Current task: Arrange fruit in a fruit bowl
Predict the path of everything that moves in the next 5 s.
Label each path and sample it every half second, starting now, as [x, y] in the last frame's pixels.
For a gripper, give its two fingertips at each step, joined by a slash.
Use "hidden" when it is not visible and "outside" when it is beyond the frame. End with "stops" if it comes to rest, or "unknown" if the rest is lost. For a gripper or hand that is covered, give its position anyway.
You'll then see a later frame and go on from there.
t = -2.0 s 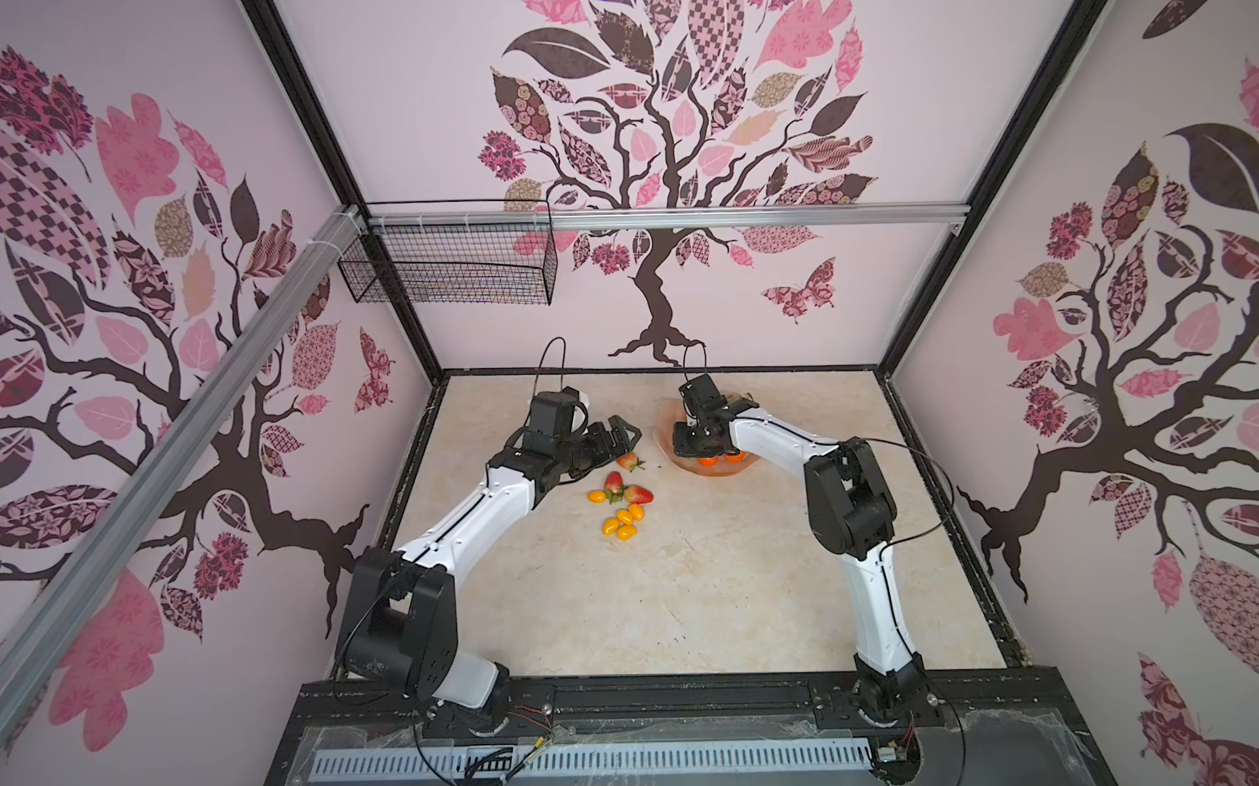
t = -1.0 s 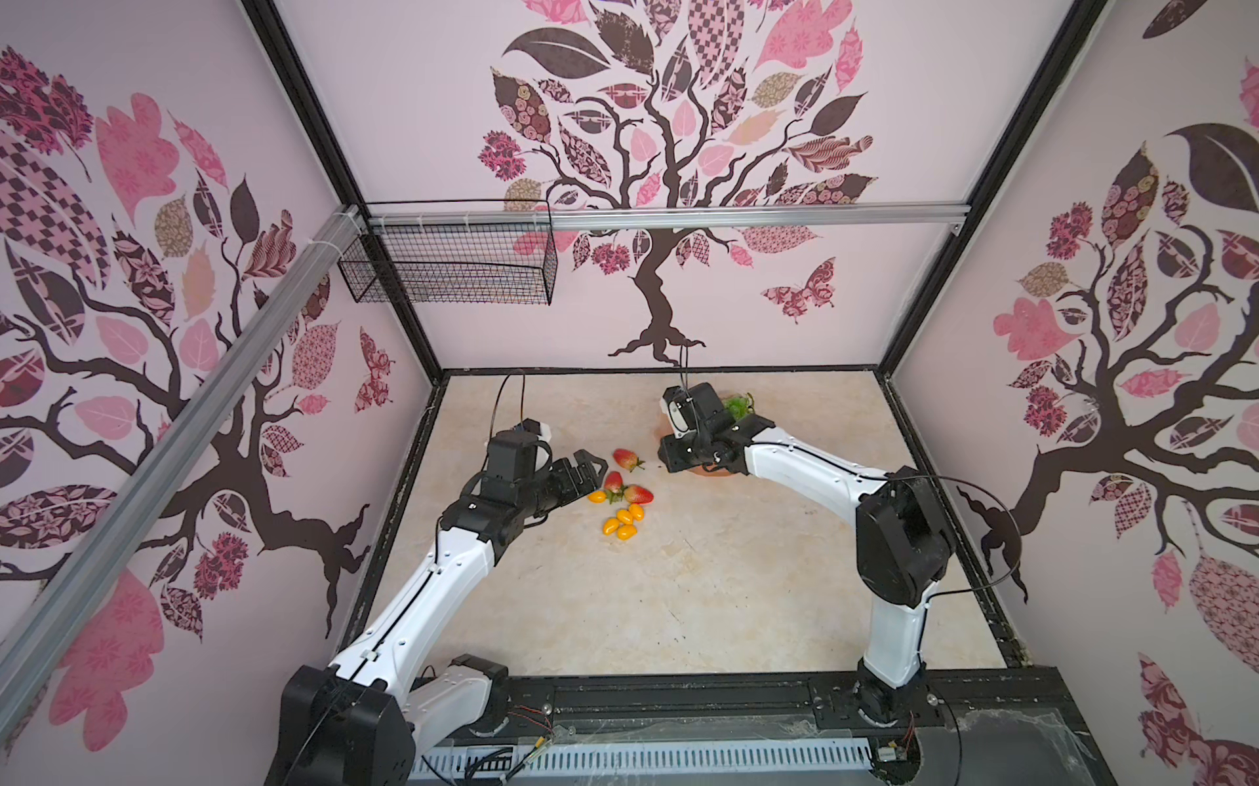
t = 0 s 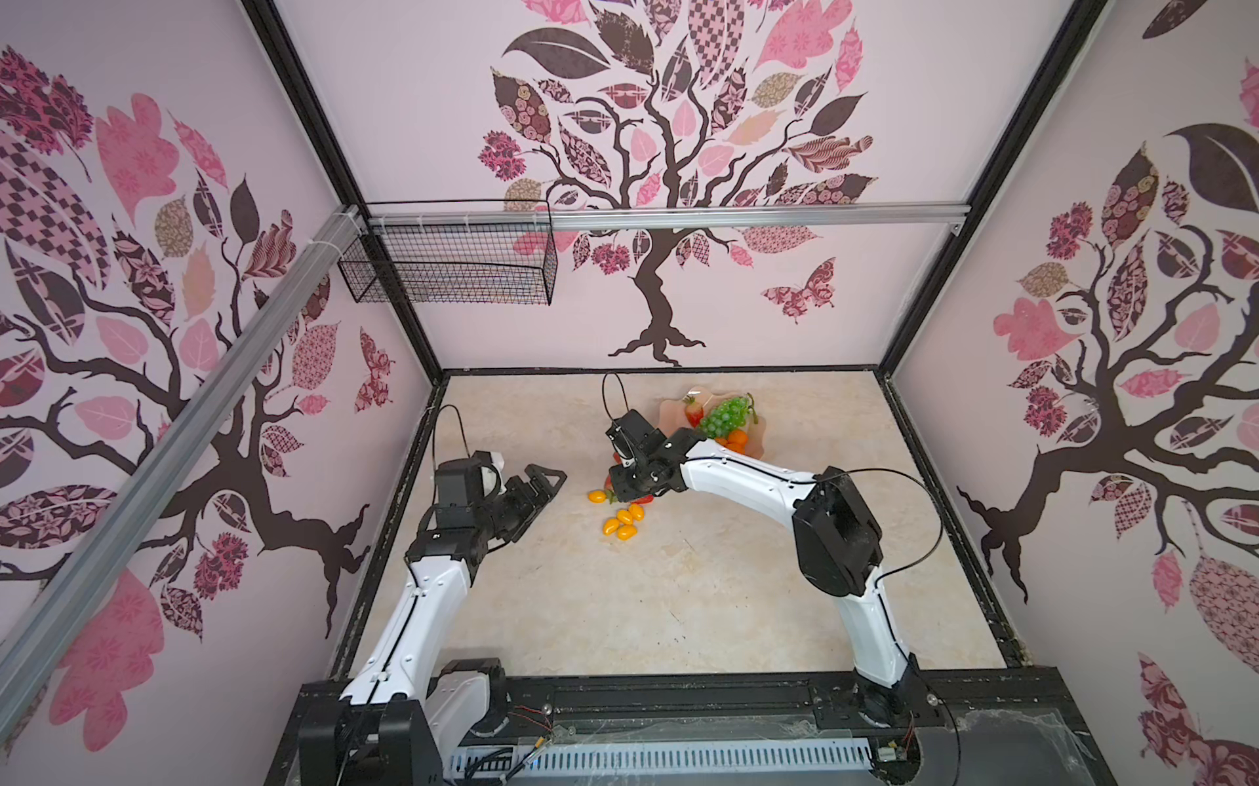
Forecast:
robot's left gripper: [539, 507]/[565, 476] [539, 506]/[563, 474] [539, 506]/[563, 474] [539, 506]/[563, 474] [539, 506]/[564, 475] [560, 516]/[589, 488] stops

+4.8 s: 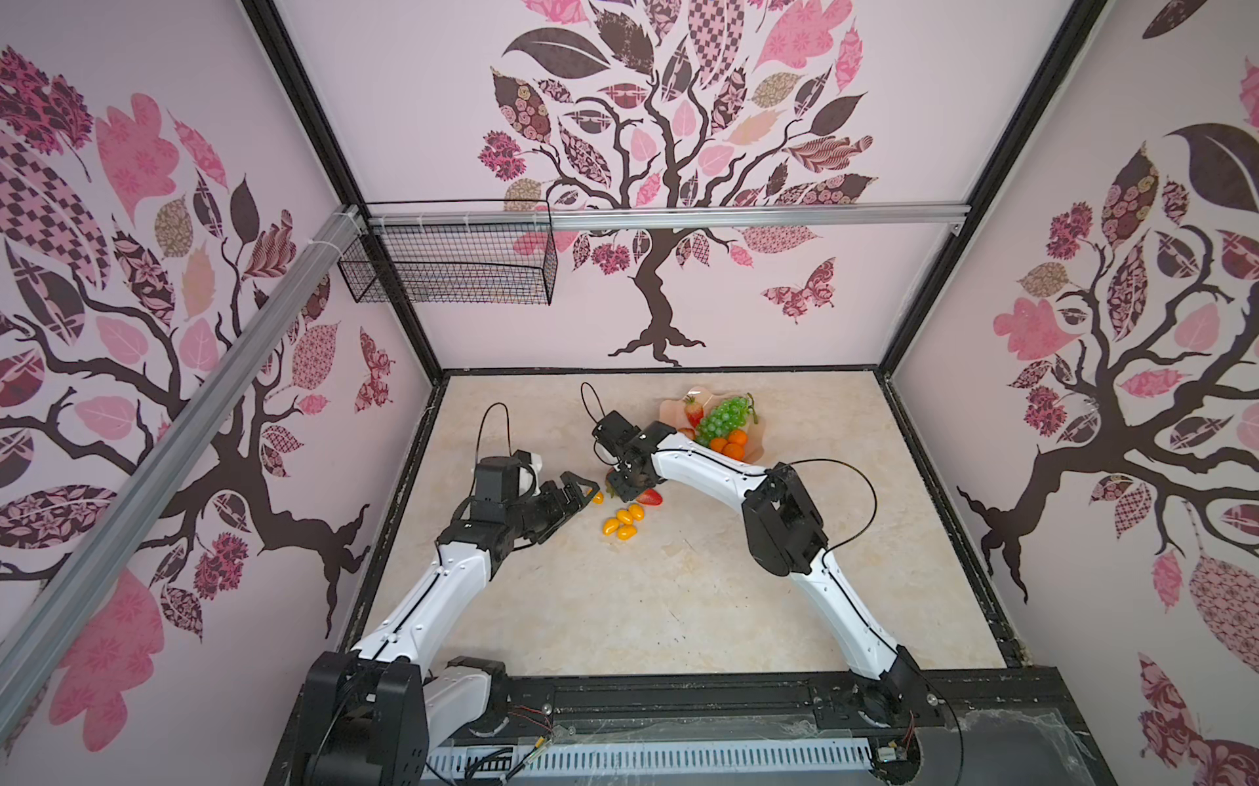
red strawberry: [647, 497] [653, 495] [669, 464] [679, 446] hidden hidden hidden hidden hidden hidden hidden
robot's left gripper: [569, 513]/[598, 488] [569, 514]/[598, 488] [576, 507]/[607, 483] [591, 471]/[624, 448] [605, 448]/[635, 422] [604, 438]/[628, 408] [604, 435]/[626, 405] [600, 435]/[623, 405] [600, 437]/[624, 408] [595, 451]/[627, 427] [572, 483]/[609, 461]
robot's right gripper: [627, 488]/[636, 481] [631, 485]/[634, 483] [650, 453]/[651, 452] [673, 403]/[674, 402] [675, 396]/[675, 395] [669, 397]/[669, 397] [667, 403]/[667, 403] [663, 409]/[664, 408] [655, 425]/[659, 417] [659, 413]/[668, 400] [664, 414]/[679, 409]

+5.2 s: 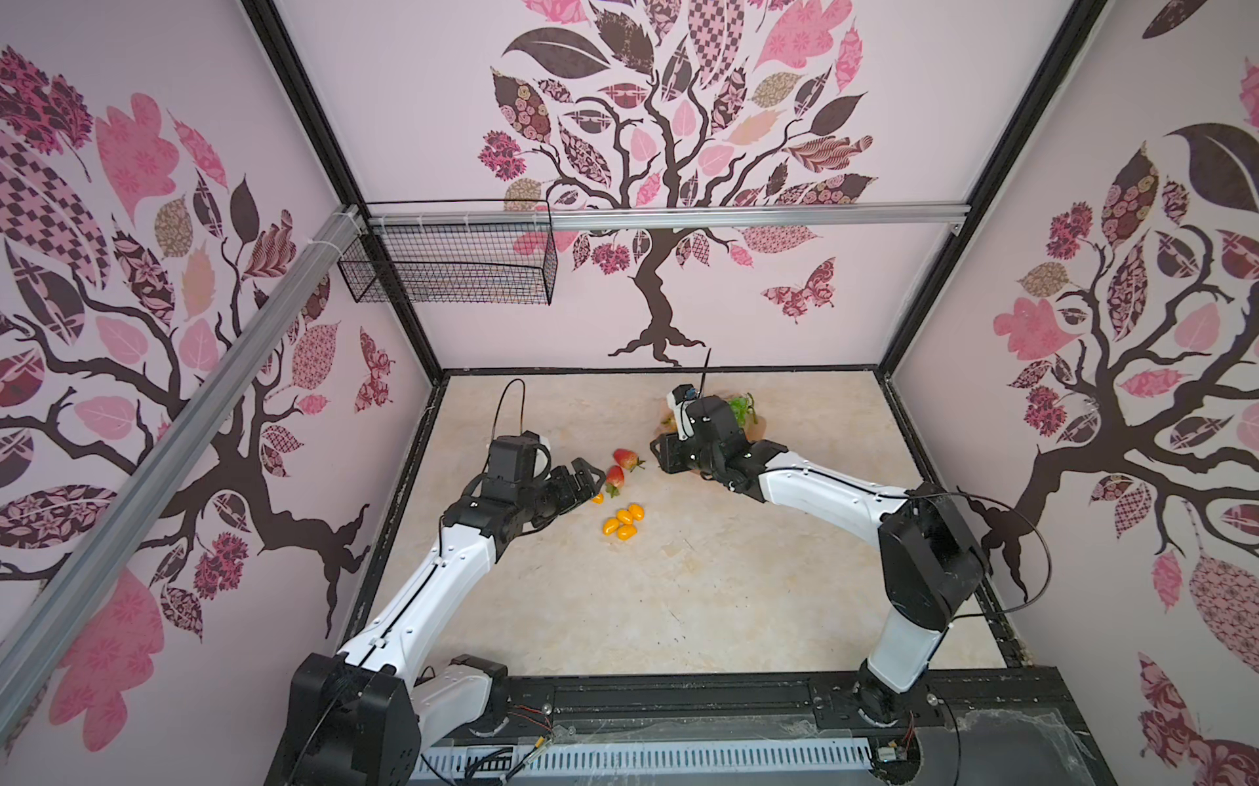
red strawberry: [614, 479] [614, 479] [614, 479] [614, 479] hidden hidden hidden [614, 472] [638, 431] [675, 403] [691, 392]
robot's left gripper: [567, 500]/[604, 477] [543, 513]/[568, 480] [534, 508]/[554, 472] [534, 509]/[555, 473] [534, 509]/[555, 474] [534, 509]/[555, 474] [534, 509]/[555, 474] [544, 512]/[567, 479] [559, 497]/[585, 467] [597, 468]/[628, 443] [608, 459]/[640, 436]
robot's right gripper: [652, 445]/[669, 442] [627, 474]/[645, 476] [611, 485]/[628, 488] [605, 490]/[620, 492] [606, 494]/[620, 496] [609, 494]/[618, 494] [613, 494]/[615, 494] [616, 492]/[617, 492] [639, 452]/[640, 452] [679, 418]/[680, 418] [690, 412]/[690, 412]

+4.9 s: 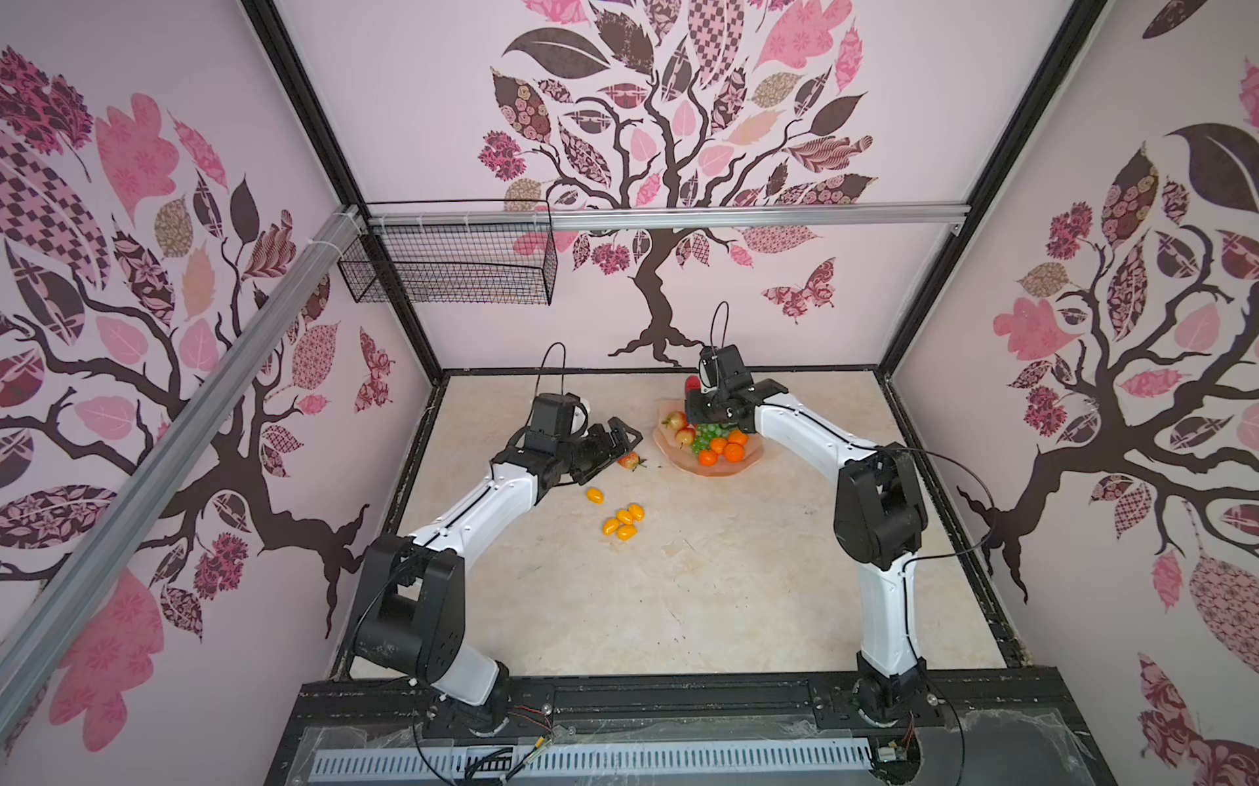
robot's left gripper: [608, 460]/[640, 436] [608, 459]/[640, 436] [608, 459]/[640, 436] [604, 456]/[637, 434] [578, 473]/[612, 450] [547, 488]/[575, 458] [535, 493]/[555, 458] stops
robot's right gripper: [690, 408]/[691, 408] [688, 423]/[689, 423] [690, 426]/[693, 426] [690, 431]/[705, 430] [692, 431]/[710, 430] [642, 445]/[659, 442] [635, 455]/[648, 447] [634, 465]/[646, 455] [635, 470]/[645, 460] [636, 470]/[643, 463] [638, 468]/[638, 467]

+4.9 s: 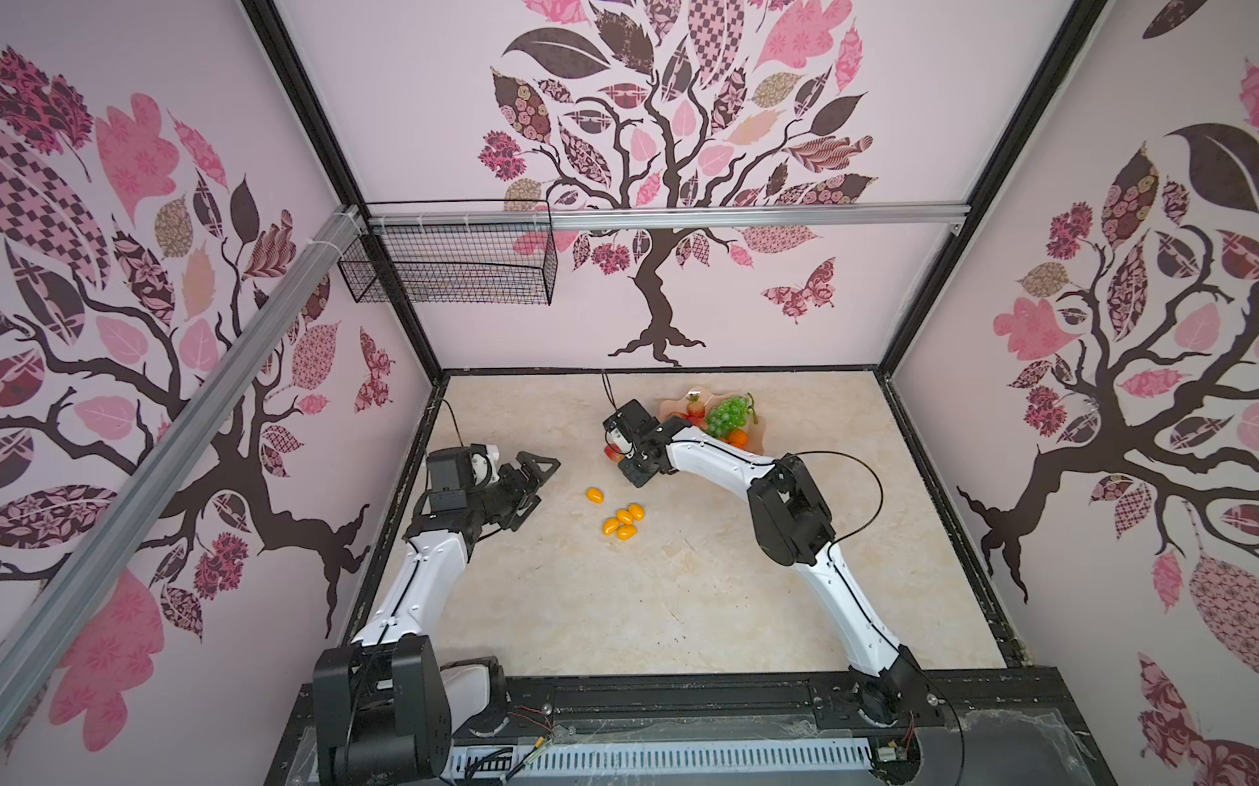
red-orange strawberry: [618, 456] [618, 456] [623, 462] [627, 468] [627, 468] [627, 468] [627, 468] hidden hidden [624, 464] [649, 440]
robot's left gripper: [539, 498]/[558, 463] [539, 499]/[559, 465] [544, 491]/[566, 459] [553, 491]/[578, 461] [555, 492]/[581, 462] [542, 480]/[562, 447] [543, 479]/[562, 446] [543, 479]/[562, 446] [543, 479]/[562, 446] [554, 483]/[575, 451] [562, 483]/[586, 453]
robot's right gripper: [638, 468]/[639, 467] [635, 470]/[635, 470] [633, 458]/[633, 458] [636, 453]/[642, 449] [631, 481]/[654, 477] [619, 469]/[642, 471] [611, 478]/[632, 480] [613, 481]/[631, 482] [621, 483]/[628, 484] [624, 484]/[625, 484] [641, 471]/[642, 471]

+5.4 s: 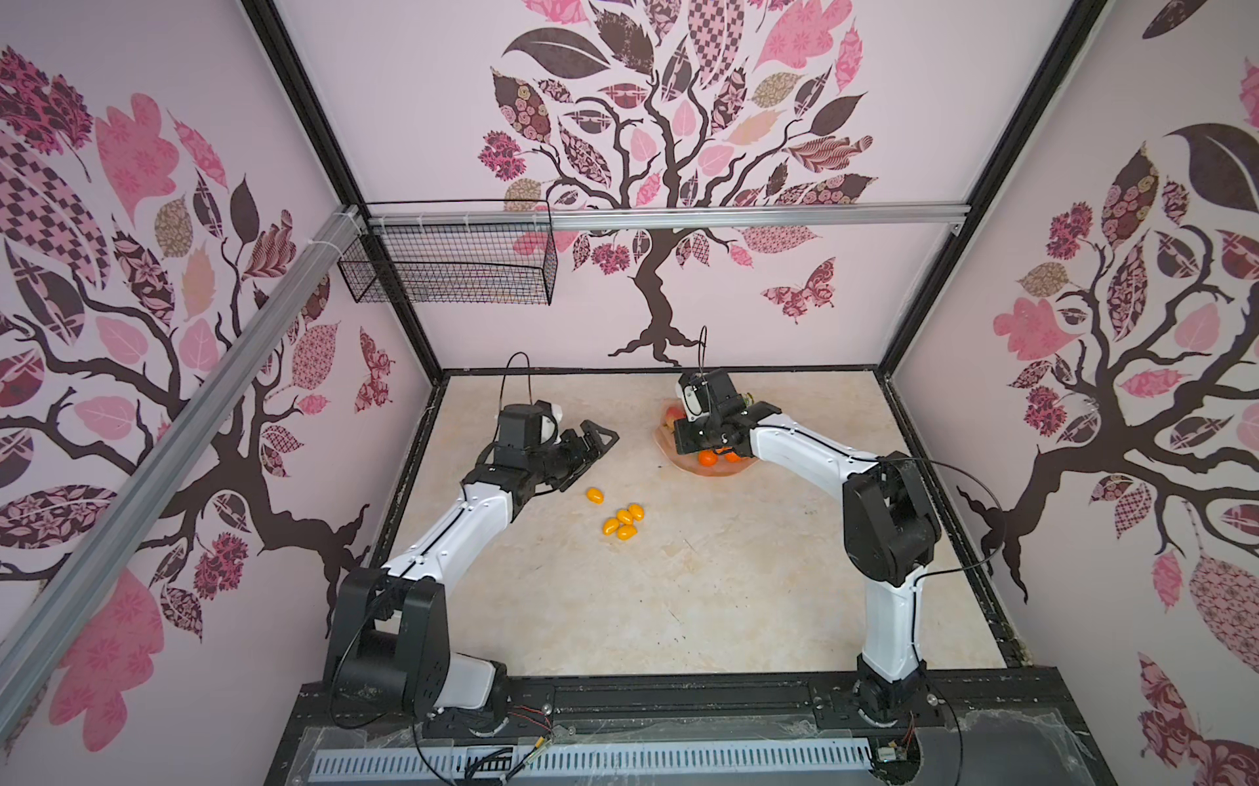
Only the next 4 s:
red-orange strawberry: [675, 417] [688, 412] [700, 407] [703, 407] [706, 407] [706, 405] hidden [706, 405] [706, 405]
robot's left gripper: [589, 463]/[617, 437] [619, 445]/[651, 424] [625, 450]/[658, 429] [626, 452]/[659, 432] [620, 453]/[655, 433] [593, 456]/[633, 440] [564, 501]/[603, 479] [562, 526]/[596, 500] [563, 522]/[597, 496]
robot's right gripper: [677, 437]/[677, 437] [699, 399]/[699, 399] [705, 413]/[705, 413] [705, 417]/[711, 417] [703, 421]/[719, 422] [706, 423]/[726, 423] [659, 480]/[678, 474] [637, 504]/[653, 496] [633, 513]/[648, 505]

